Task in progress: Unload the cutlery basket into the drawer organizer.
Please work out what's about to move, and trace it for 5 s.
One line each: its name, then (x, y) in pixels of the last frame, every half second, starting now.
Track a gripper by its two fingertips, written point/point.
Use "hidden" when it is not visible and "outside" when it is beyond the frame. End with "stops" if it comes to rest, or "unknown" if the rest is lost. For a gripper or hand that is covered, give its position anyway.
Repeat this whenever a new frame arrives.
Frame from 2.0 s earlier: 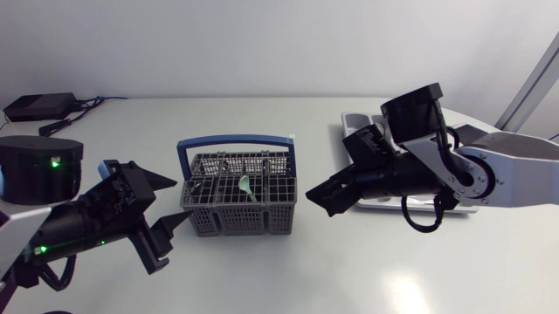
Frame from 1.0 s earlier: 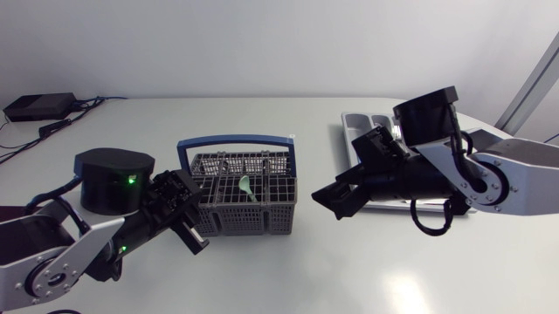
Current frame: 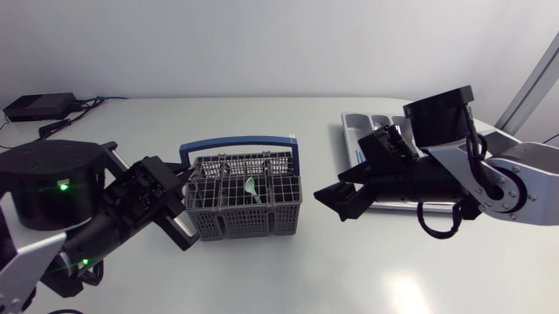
small metal spoon: (197, 188) (197, 168) (197, 148) (235, 150) (254, 152) (255, 151) (256, 149) (268, 150) (297, 157) (325, 164) (365, 175)
robot's left gripper: (192, 173)/(198, 180) (180, 159)/(186, 167) (184, 126)/(192, 132) (221, 124)/(228, 127) (234, 124)/(241, 127) (238, 129)/(246, 131) (239, 125)/(246, 127) (239, 126)/(247, 129) (228, 111)/(255, 119) (202, 95)/(238, 101) (197, 93)/(232, 99)
robot's right gripper: (313, 197)/(340, 179) (315, 192)/(344, 170) (298, 180)/(332, 149) (261, 189)/(293, 157) (247, 173)/(279, 143) (246, 169)/(277, 141) (251, 160)/(266, 146) (257, 154)/(258, 153) (256, 164)/(257, 163) (309, 181)/(310, 180) (368, 193)/(368, 192)

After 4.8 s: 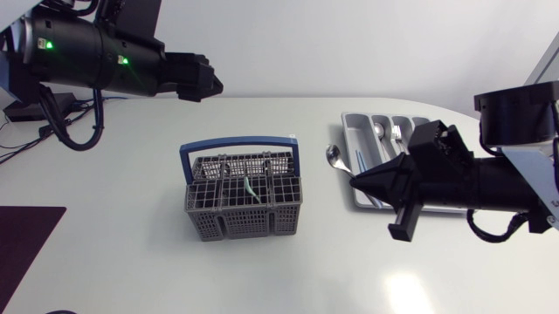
small metal spoon: (348, 172) (391, 179) (426, 186) (424, 191) (423, 197) stops
robot's left gripper: (196, 93)/(232, 99) (195, 97)/(229, 108) (194, 130)/(223, 147) (203, 147)/(231, 170) (203, 150)/(229, 177) (216, 174)/(238, 210) (205, 181)/(225, 216) (188, 196)/(202, 236) (182, 205)/(193, 246) stops
robot's right gripper: (349, 183)/(350, 183) (396, 195)/(396, 194) (427, 194)/(427, 193) (430, 198)/(430, 193) (431, 173)/(435, 145) (388, 202)/(393, 165) (330, 201)/(346, 166) (271, 197)/(296, 175) (236, 186)/(260, 173) (239, 189)/(253, 182) (242, 182)/(244, 181)

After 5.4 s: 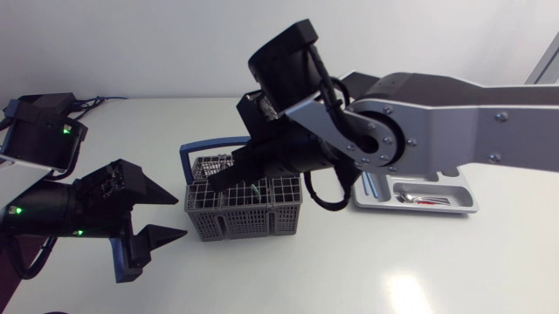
grey cutlery basket with blue handle: (244, 193) (244, 193) (244, 193) (244, 193) (244, 193) (244, 193) (244, 193) (245, 192) (249, 190) (255, 184) (259, 181)
light green plastic spoon: (253, 185) (294, 158) (336, 130) hidden hidden hidden (425, 200) (425, 200) hidden (425, 200) (425, 200)
robot's left gripper: (178, 208)/(188, 249) (178, 209)/(188, 251) (180, 210)/(190, 253) (183, 211)/(193, 253) (175, 210)/(189, 248) (172, 210)/(186, 248) (166, 208)/(182, 244) (167, 202)/(184, 232) (181, 198)/(199, 225) (192, 187)/(210, 211) (193, 185)/(211, 210)
robot's right gripper: (236, 168)/(236, 168) (236, 156)/(237, 156) (293, 112)/(293, 112) (416, 118)/(416, 118) (444, 163)/(444, 163) (428, 183)/(429, 182) (397, 184)/(421, 178) (348, 172)/(358, 168) (313, 184)/(314, 184) (312, 184)/(312, 184) (312, 188)/(312, 188)

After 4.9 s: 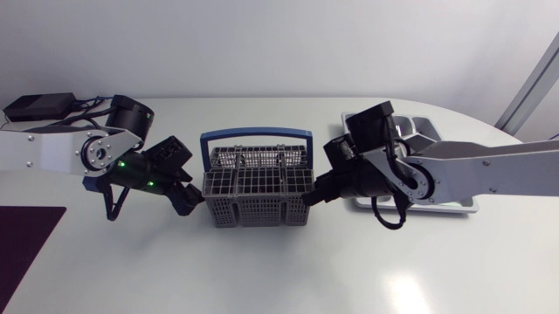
robot's left gripper: (193, 185)/(212, 210) (193, 185)/(212, 209) (192, 182)/(211, 206) (174, 176)/(196, 200) (167, 174)/(190, 200) (164, 175)/(188, 201) (164, 175)/(187, 200) (159, 175)/(184, 201) (126, 162)/(161, 182) (99, 169)/(140, 187) (81, 179)/(127, 191)
robot's right gripper: (312, 188)/(312, 188) (313, 189)/(313, 189) (317, 185)/(317, 185) (335, 183)/(341, 181) (320, 195)/(320, 195) (318, 192)/(318, 192) (316, 191)/(316, 191) (351, 173)/(358, 170) (388, 167)/(430, 151) (438, 163)/(496, 149) (452, 176)/(513, 166)

